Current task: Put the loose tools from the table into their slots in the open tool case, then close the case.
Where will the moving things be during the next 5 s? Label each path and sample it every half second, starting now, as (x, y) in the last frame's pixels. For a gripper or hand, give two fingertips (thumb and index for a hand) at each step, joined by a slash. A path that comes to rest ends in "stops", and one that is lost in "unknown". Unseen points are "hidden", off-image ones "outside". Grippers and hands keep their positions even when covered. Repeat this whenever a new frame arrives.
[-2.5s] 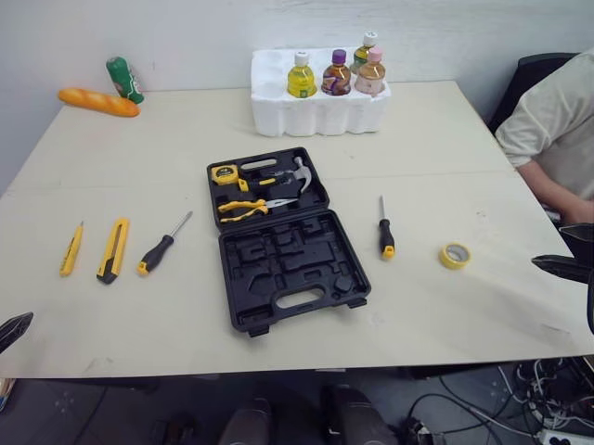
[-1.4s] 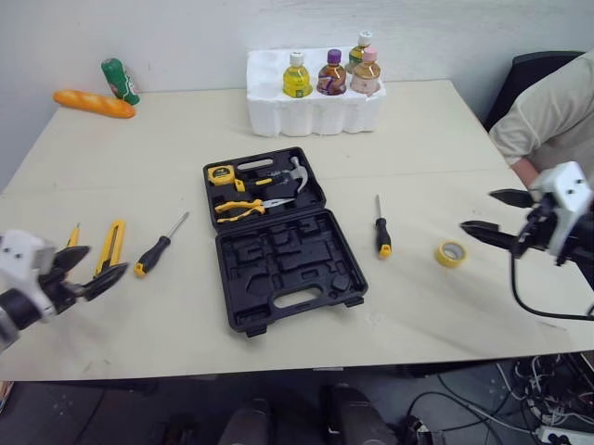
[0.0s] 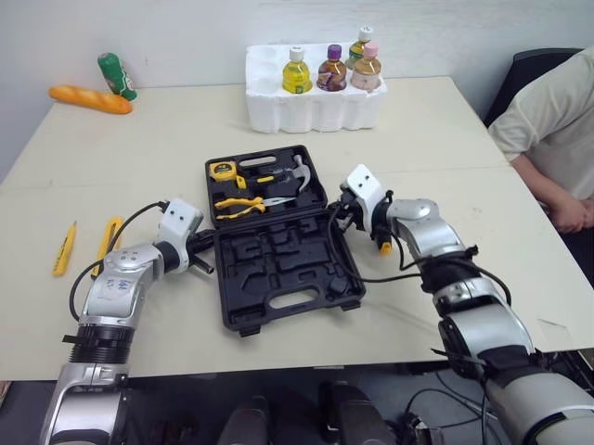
black tool case: (280, 238) (284, 254) (289, 270) (283, 274) (283, 277) (283, 277) (282, 277) (284, 277) (290, 275) stops
black and yellow flathead screwdriver: hidden hidden hidden (166, 241) (167, 243) (166, 243) (165, 244) (171, 240) (209, 228) (276, 253) (280, 260)
black and yellow Phillips screwdriver: (382, 225) (387, 227) (393, 229) (391, 228) (390, 230) (389, 229) (389, 228) (390, 229) (399, 230) stops
yellow voltage tester pen: (65, 249) (71, 246) (76, 243) (74, 245) (74, 248) (74, 247) (73, 247) (75, 245) (84, 239) hidden (84, 237)
yellow utility knife: (107, 249) (112, 247) (118, 244) (115, 246) (116, 248) (115, 248) (114, 248) (115, 247) (124, 243) hidden (124, 240)
left gripper: (214, 231)/(221, 235) (222, 236)/(227, 240) (229, 241)/(233, 245) (188, 257)/(193, 261) (3, 297)/(44, 299) (62, 276)/(96, 283) (121, 256)/(149, 267) (171, 241)/(180, 251) (205, 226)/(210, 242) (273, 249)/(270, 262) (275, 257)/(270, 270)
right gripper: (329, 205)/(327, 210) (341, 228)/(339, 232) (353, 250)/(351, 255) (377, 251)/(374, 257) (547, 251)/(512, 274) (464, 239)/(442, 274) (382, 226)/(372, 274) (337, 215)/(331, 268) (368, 235)/(355, 280) (395, 266)/(378, 307) (397, 265)/(377, 305)
human hand: (590, 213)/(582, 228) (592, 216)/(585, 232) (592, 220)/(588, 236) (592, 218)/(587, 235) (590, 222)/(583, 237) (591, 222)/(585, 238) (592, 221)/(586, 238) (592, 222)/(588, 240) (592, 226)/(590, 245) stops

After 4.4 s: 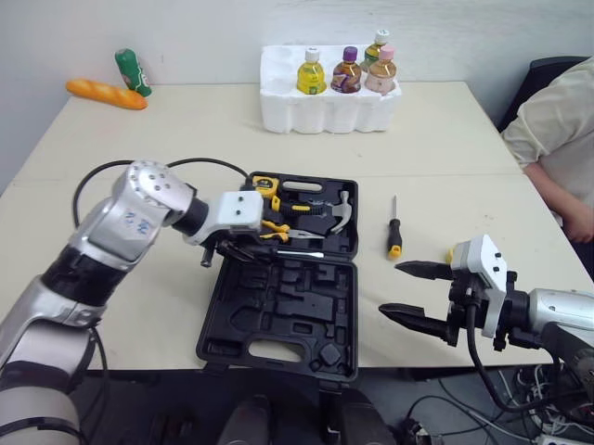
black and yellow flathead screwdriver: (275, 252) (279, 259) (282, 263) (280, 264) (279, 265) (275, 270) stops
yellow voltage tester pen: hidden hidden (83, 238) (83, 238) (82, 239) (85, 247) (77, 249) stops
left gripper: (272, 248)/(270, 261) (275, 255)/(270, 268) (278, 259)/(272, 271) (281, 257)/(278, 266) (283, 255)/(283, 261) (282, 262)/(281, 266) (246, 241)/(251, 258) (64, 282)/(101, 287) (26, 281)/(71, 284) (86, 258)/(121, 272) (180, 229)/(198, 259)
right gripper: (394, 266)/(379, 308) (396, 265)/(377, 305) (396, 265)/(375, 304) (393, 265)/(374, 305) (390, 264)/(372, 305) (391, 266)/(373, 307) (430, 252)/(407, 286) (542, 251)/(507, 271) (566, 248)/(527, 265) (528, 243)/(495, 258) (466, 238)/(442, 250)

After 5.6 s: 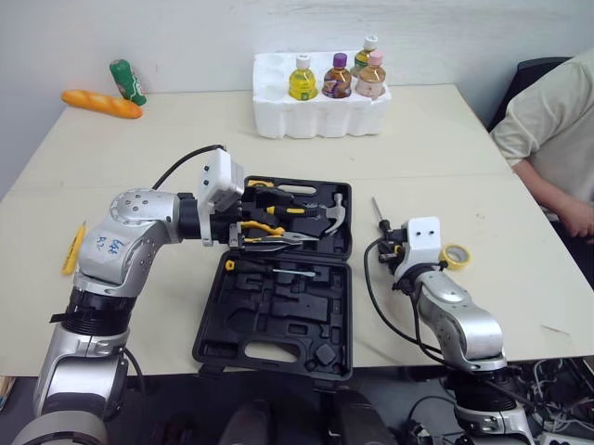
black and yellow Phillips screwdriver: (385, 228) (348, 251) (311, 274) (301, 281) (297, 283) (293, 285) (294, 286) (296, 286) stops
left gripper: (294, 196)/(291, 245) (250, 223)/(248, 270) (206, 251)/(205, 296) (201, 255)/(201, 300) (207, 253)/(207, 298) (212, 252)/(212, 296) (169, 263)/(180, 295) (114, 277)/(138, 293) (59, 291)/(97, 291) (33, 286)/(77, 279) (39, 264)/(86, 258)
right gripper: (391, 232)/(380, 239) (354, 253)/(348, 262) (316, 275)/(317, 285) (304, 276)/(304, 288) (297, 271)/(296, 285) (290, 267)/(288, 283) (357, 262)/(344, 279) (442, 256)/(417, 274) (527, 250)/(490, 269) (548, 240)/(509, 259) (429, 216)/(420, 265)

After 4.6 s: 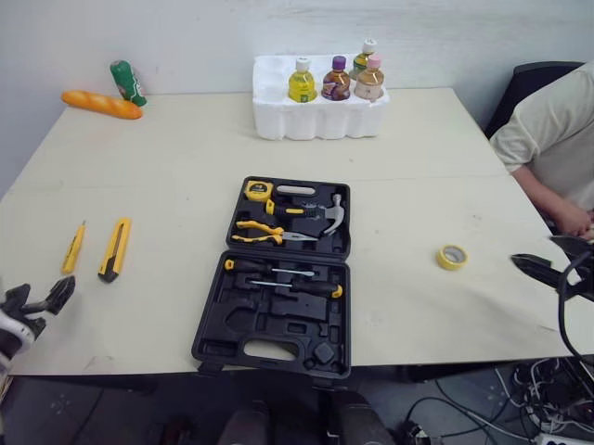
yellow voltage tester pen: (73, 248) (77, 245) (81, 244) (169, 259) (235, 275) (259, 288) (262, 288) (265, 293) stops
yellow utility knife: (115, 249) (118, 246) (116, 248) (117, 245) (118, 244) hidden hidden hidden hidden (125, 241) (125, 241)
left gripper: (29, 285)/(74, 276) (42, 259)/(89, 253) (74, 250)/(87, 252) (157, 257)/(162, 268) (218, 267)/(217, 283) (245, 277)/(238, 292) (256, 274)/(244, 293) (275, 268)/(243, 299) (269, 275)/(254, 293) (265, 280)/(263, 286) (229, 268)/(236, 273)
right gripper: (549, 238)/(510, 257) (399, 210)/(397, 267) (371, 224)/(378, 283) (374, 248)/(376, 304) (376, 265)/(374, 318) (378, 272)/(372, 322) (381, 271)/(374, 320) (378, 270)/(370, 319) (377, 275)/(370, 324) (377, 278)/(370, 327) (417, 271)/(402, 312)
human hand: (590, 222)/(582, 236) outside outside outside (592, 223)/(588, 241) stops

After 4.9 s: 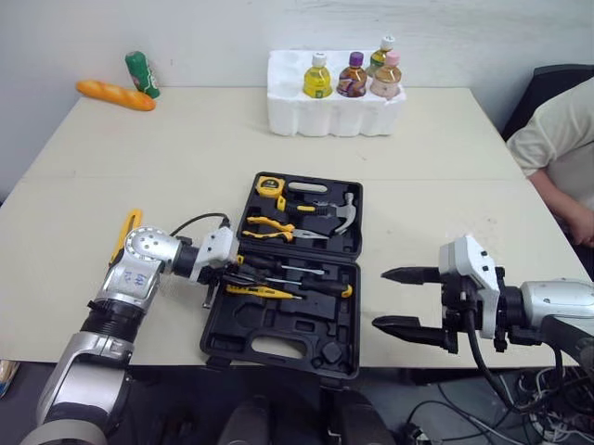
yellow utility knife: (125, 241) (124, 241) (123, 242) (121, 243) (173, 257) (260, 280) (277, 316) (275, 324) (277, 324) (279, 324) (282, 326)
left gripper: (266, 277)/(265, 283) (81, 232)/(116, 235) (93, 238)/(125, 241) (106, 244)/(135, 246) (164, 256)/(181, 265) (252, 272)/(251, 295) (271, 300)/(264, 324) (278, 298)/(254, 341) (268, 309)/(258, 328) (262, 315)/(260, 321) (263, 315)/(259, 321)
right gripper: (381, 275)/(372, 323) (562, 252)/(520, 272) (486, 243)/(459, 277) (409, 233)/(399, 283) (386, 250)/(381, 304) (399, 284)/(392, 335) (396, 309)/(385, 359) (403, 311)/(392, 362) (403, 308)/(392, 358) stops

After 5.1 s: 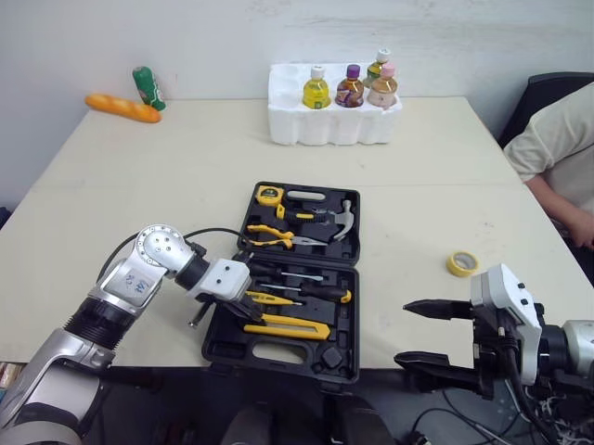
yellow tape roll: (462, 264) (462, 266) (463, 267) (467, 267) (467, 267) (470, 266) (471, 267) (463, 261) (463, 262) (449, 272) (381, 321)
left gripper: (263, 315)/(259, 321) (264, 311)/(260, 316) (269, 310)/(266, 316) (291, 327)/(287, 334) (284, 330)/(280, 337) (227, 248)/(238, 282) (130, 243)/(157, 262) (283, 222)/(279, 271) (305, 222)/(301, 274) (314, 230)/(308, 284) (272, 265)/(259, 319)
right gripper: (403, 307)/(394, 358) (401, 309)/(391, 359) (400, 310)/(390, 360) (398, 310)/(389, 360) (399, 310)/(390, 359) (513, 265)/(478, 292) (592, 275)/(575, 289) (494, 246)/(484, 287) (476, 254)/(468, 285) (448, 270)/(443, 293) (383, 320)/(380, 341)

